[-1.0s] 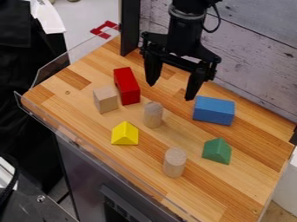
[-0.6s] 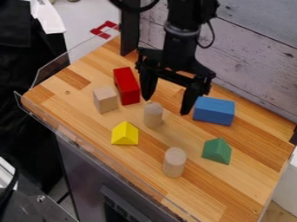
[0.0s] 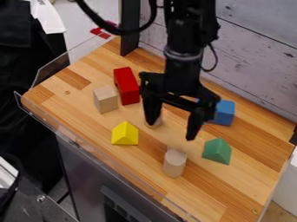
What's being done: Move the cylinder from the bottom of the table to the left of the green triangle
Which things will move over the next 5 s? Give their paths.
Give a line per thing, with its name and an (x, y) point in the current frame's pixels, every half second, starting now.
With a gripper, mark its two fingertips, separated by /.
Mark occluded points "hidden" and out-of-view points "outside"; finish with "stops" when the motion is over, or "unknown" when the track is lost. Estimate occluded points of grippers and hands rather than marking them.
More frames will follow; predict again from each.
wooden cylinder: (174, 163) (174, 163) (174, 163) (174, 163) (174, 163) (174, 163) (173, 162) (171, 161) (173, 148) (186, 122) (194, 122)
black robot gripper: (151, 125)/(189, 140) (155, 139)/(192, 156) (155, 143)/(193, 160) (156, 147)/(193, 164) (154, 150)/(191, 167) (151, 154)/(188, 170) (150, 156)/(186, 171) (152, 158)/(183, 170) (160, 146)/(184, 156) (172, 120)/(196, 129) (179, 120)/(202, 129)

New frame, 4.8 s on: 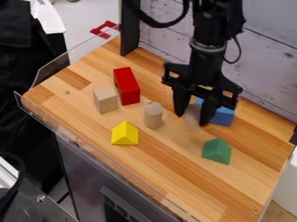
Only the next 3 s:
wooden cylinder: (194, 118) (193, 127) (191, 132) (187, 134) stops
black robot gripper: (179, 116)/(202, 126) (179, 125)/(201, 134) (177, 130)/(199, 139) (174, 132)/(196, 140) (165, 122)/(194, 133) (154, 109)/(191, 124) (148, 102)/(189, 119)

